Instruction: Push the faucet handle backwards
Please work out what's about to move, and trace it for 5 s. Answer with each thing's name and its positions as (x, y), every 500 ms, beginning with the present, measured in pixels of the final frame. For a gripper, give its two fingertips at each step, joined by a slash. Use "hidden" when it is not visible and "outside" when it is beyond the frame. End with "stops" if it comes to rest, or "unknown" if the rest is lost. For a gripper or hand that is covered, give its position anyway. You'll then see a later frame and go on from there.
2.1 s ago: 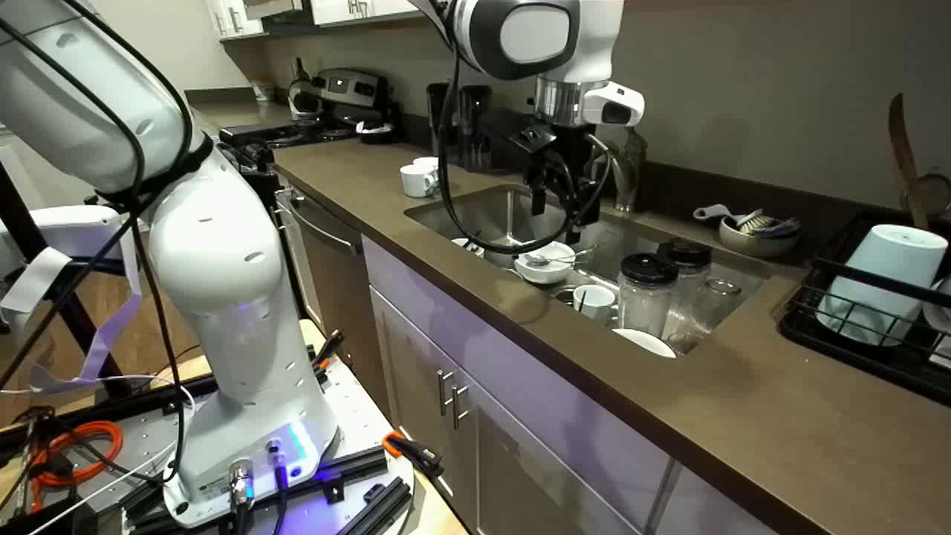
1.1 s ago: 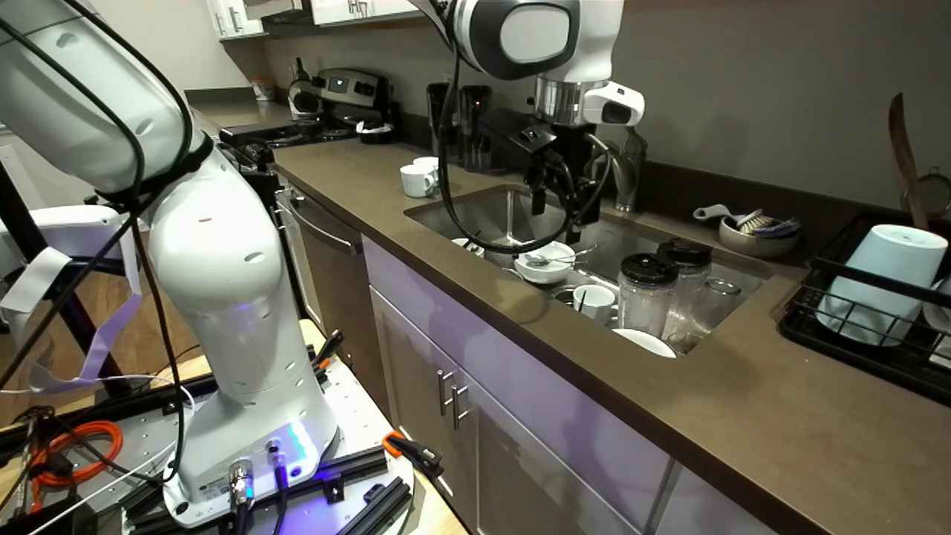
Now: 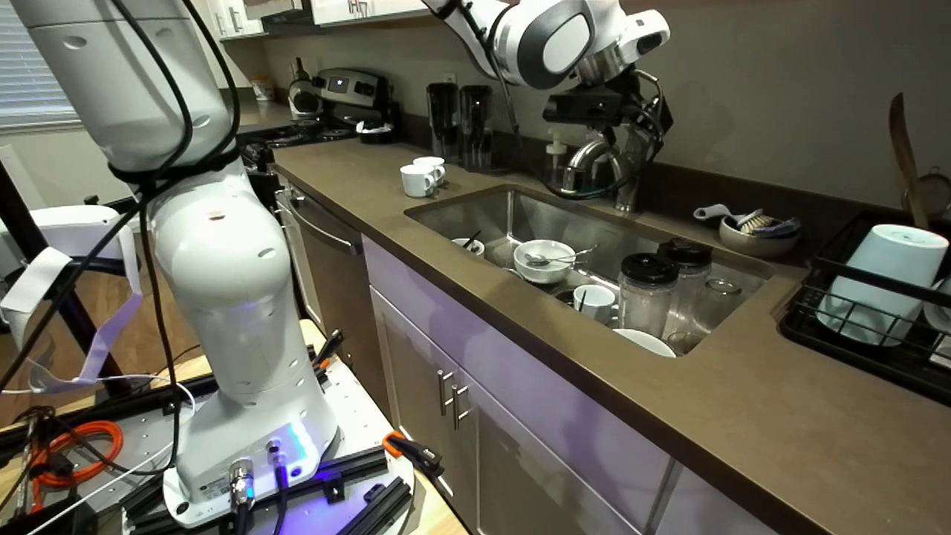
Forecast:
gripper: (657, 149)/(615, 145) (652, 124)/(612, 124) (644, 130)/(624, 130) (630, 135)/(630, 135) (631, 133)/(631, 133) (631, 133)/(630, 133) (625, 131)/(625, 131) (624, 131)/(624, 132) (628, 130)/(628, 131) (639, 130)/(638, 130) (651, 125)/(651, 125)

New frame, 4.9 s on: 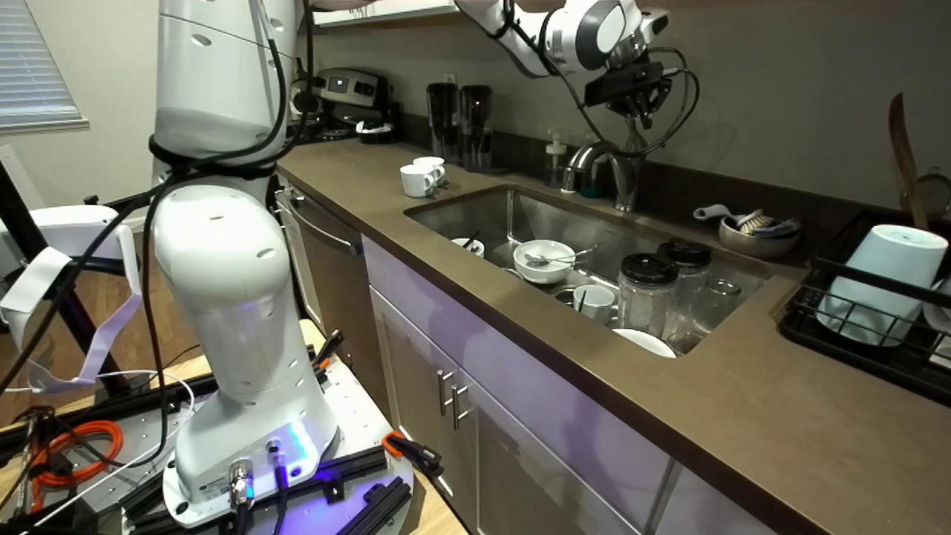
gripper: (650, 126)/(649, 126) (654, 130)/(654, 131) (641, 134)/(640, 134) (639, 135)/(638, 135) (638, 143)/(638, 144) (633, 142)/(633, 142) (624, 134)/(623, 134) (620, 130)/(620, 130) (615, 141)/(614, 141) (623, 136)/(622, 136) (626, 132)/(626, 132)

